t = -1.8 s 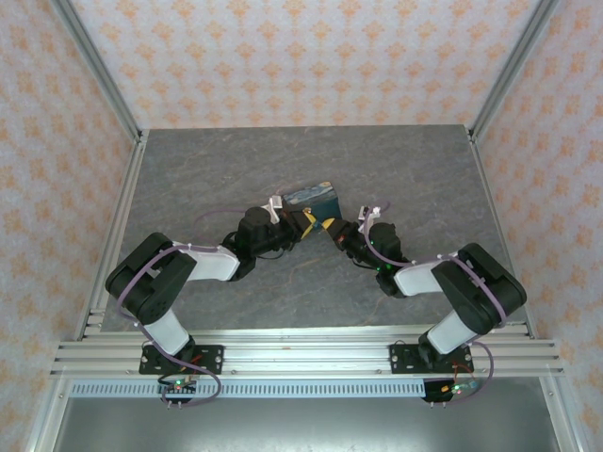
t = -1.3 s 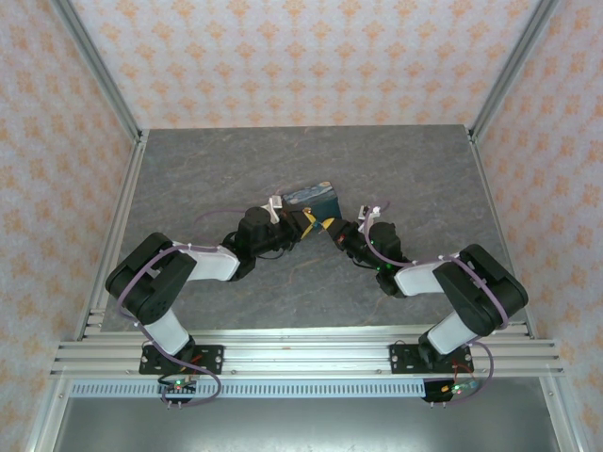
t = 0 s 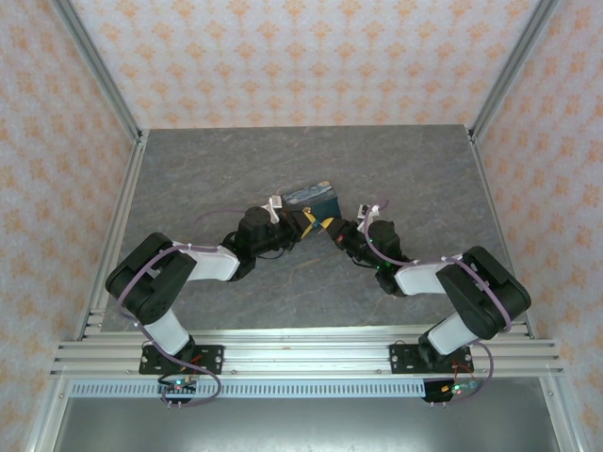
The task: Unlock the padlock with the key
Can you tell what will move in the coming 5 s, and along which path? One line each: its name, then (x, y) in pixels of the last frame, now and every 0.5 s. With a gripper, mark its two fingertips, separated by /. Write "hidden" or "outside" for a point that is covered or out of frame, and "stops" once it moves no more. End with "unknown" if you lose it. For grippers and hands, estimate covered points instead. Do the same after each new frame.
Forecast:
starry-night patterned tin box: (313, 205) (312, 204) (310, 202) (309, 202) stops
small teal padlock: (311, 221) (311, 220) (311, 219) (310, 218) (310, 217) (309, 213) (308, 211) (307, 212) (307, 209) (308, 209) (311, 213)
small silver key on ring: (320, 225) (320, 224) (320, 223) (319, 222) (318, 220) (318, 215) (318, 212) (316, 212) (316, 207) (316, 204) (320, 209)
robot's left gripper: (313, 221)/(314, 220) (313, 221)/(313, 220) (312, 217)/(313, 216) (311, 218)/(312, 217) (311, 217)/(311, 216) (311, 212)/(311, 211) (311, 211)/(311, 210) (309, 212)/(309, 211) (308, 208)/(308, 206) (312, 208)/(312, 207) (315, 214)/(315, 213)
robot's right gripper: (325, 223)/(325, 223) (324, 222)/(324, 222) (323, 219)/(323, 219) (323, 218)/(323, 218) (321, 217)/(321, 217) (322, 211)/(322, 211) (321, 209)/(321, 209) (318, 209)/(318, 209) (317, 204)/(317, 204) (317, 196)/(317, 196) (319, 204)/(319, 205)

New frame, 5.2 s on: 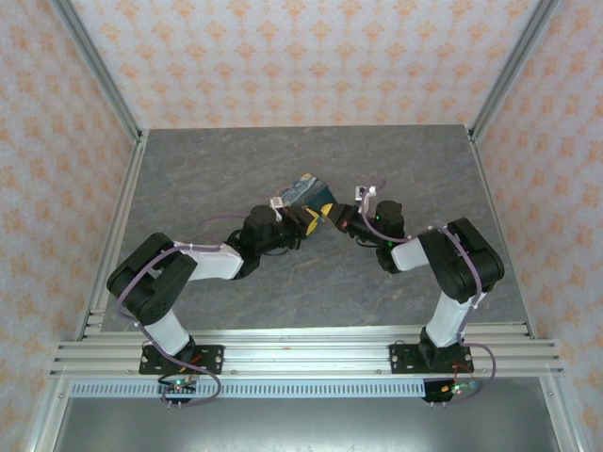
starry-night patterned tin box: (307, 200) (311, 203) (307, 211) (306, 220) stops
small teal padlock: (313, 216) (314, 223) (312, 234) (305, 245) stops
small silver key on ring: (322, 213) (339, 234) (342, 230) (345, 234) (345, 243) (352, 261) (348, 248) (340, 236) (342, 241) (353, 264) (356, 270)
robot's left gripper: (317, 218)/(317, 217) (317, 223)/(318, 222) (316, 235)/(316, 234) (303, 250)/(311, 245) (291, 248)/(310, 239) (293, 249)/(312, 239) (324, 246)/(331, 239) (331, 242)/(335, 237) (332, 243)/(336, 238) (314, 245)/(321, 239) (307, 243)/(314, 237)
robot's right gripper: (323, 209)/(323, 209) (340, 231)/(340, 231) (345, 226)/(345, 226) (350, 228)/(350, 228) (347, 235)/(347, 235) (355, 259)/(355, 259) (351, 241)/(351, 241) (344, 230)/(344, 230) (347, 236)/(347, 236) (356, 259)/(364, 267) (357, 259)/(368, 265)

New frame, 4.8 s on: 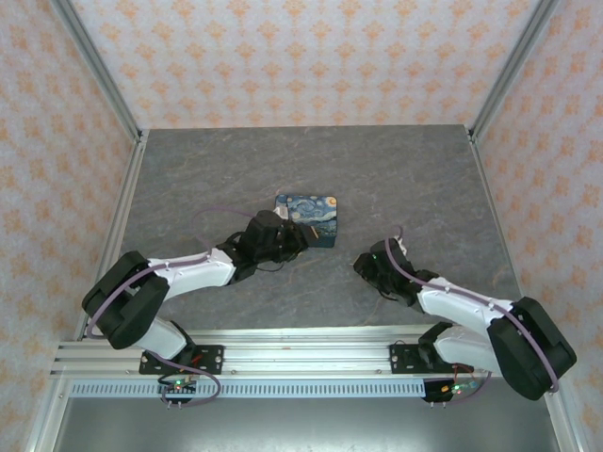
small silver key on ring: (356, 269) (354, 271) (352, 274) (350, 275) (347, 273) (339, 258) (332, 245) (331, 239) stops
robot's left gripper: (310, 242)/(316, 236) (305, 244)/(312, 238) (304, 244)/(311, 238) (303, 246)/(310, 240) (302, 244)/(309, 238) (310, 241)/(316, 235) (326, 249)/(330, 242) (327, 240)/(331, 233) (326, 236)/(329, 230) stops
robot's right gripper: (360, 263)/(369, 270) (354, 263)/(366, 267) (354, 265)/(365, 267) (357, 266)/(361, 266) (353, 267)/(353, 267) (344, 257)/(344, 257) (339, 240)/(339, 240) (337, 238)/(337, 238) (337, 240)/(338, 240) (336, 239)/(336, 239) (343, 233)/(354, 242)

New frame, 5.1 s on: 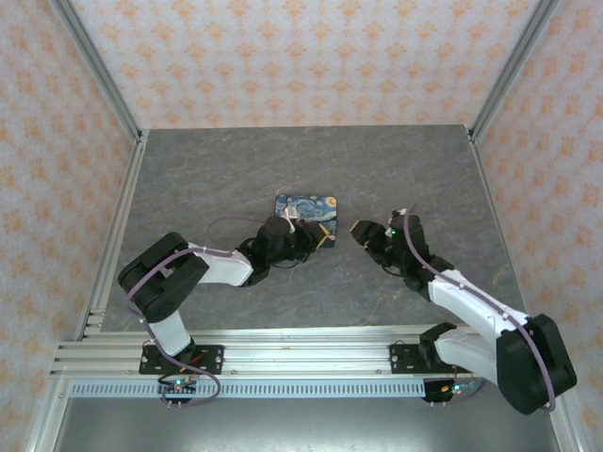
small silver key on ring: (331, 234) (333, 222) (334, 216) (332, 216) (331, 217) (330, 218) (329, 219) (328, 225) stops
robot's left gripper: (327, 232)/(327, 232) (328, 216)/(328, 216) (330, 215)/(330, 215) (331, 213)/(331, 213) (331, 212)/(331, 212) (330, 212)/(330, 212) (319, 214)/(326, 206) (290, 233)/(310, 228) (285, 257)/(307, 259) (292, 250)/(312, 253) (300, 243)/(319, 247)
robot's right gripper: (353, 229)/(362, 239) (344, 218)/(348, 225) (338, 208)/(340, 213) (333, 212)/(335, 216) (333, 216)/(334, 218) (333, 218)/(334, 218) (334, 219)/(334, 219) (336, 224)/(336, 224) (333, 228)/(333, 228) stops

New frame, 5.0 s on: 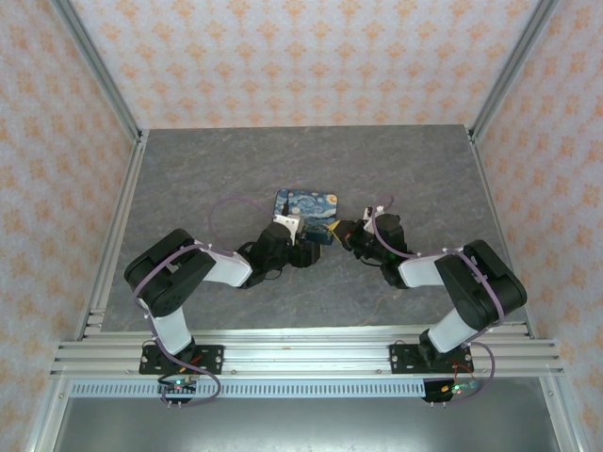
robot's left gripper: (300, 243)/(319, 247) (308, 241)/(325, 242) (306, 240)/(320, 238) (306, 240)/(315, 238) (304, 240)/(312, 237) (305, 241)/(313, 239) (305, 241)/(312, 238) stops

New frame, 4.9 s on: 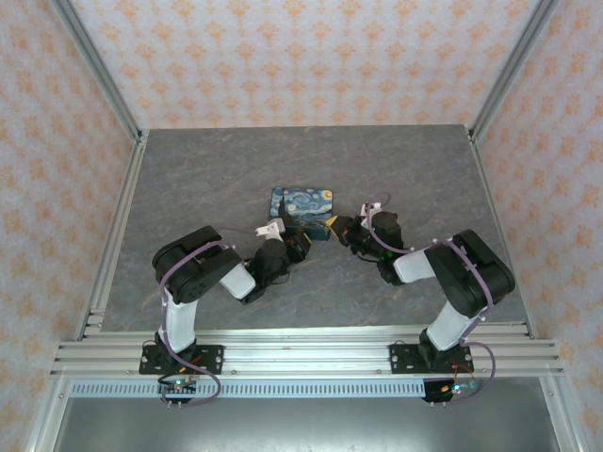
starry-night patterned tin box: (301, 213) (300, 213) (301, 213) (303, 216) (306, 218) (307, 219) stops
small silver key on ring: (322, 222) (321, 222) (322, 222) (332, 236) (331, 245) (326, 245) (321, 245) (321, 245) (320, 238) stops
robot's right gripper: (329, 223)/(329, 223) (328, 222)/(328, 222) (329, 222)/(329, 222) (337, 237)/(337, 237) (336, 245)/(336, 245) (334, 245)/(334, 245) (326, 244)/(326, 244) (327, 244)/(327, 244) (326, 239)/(326, 239) stops

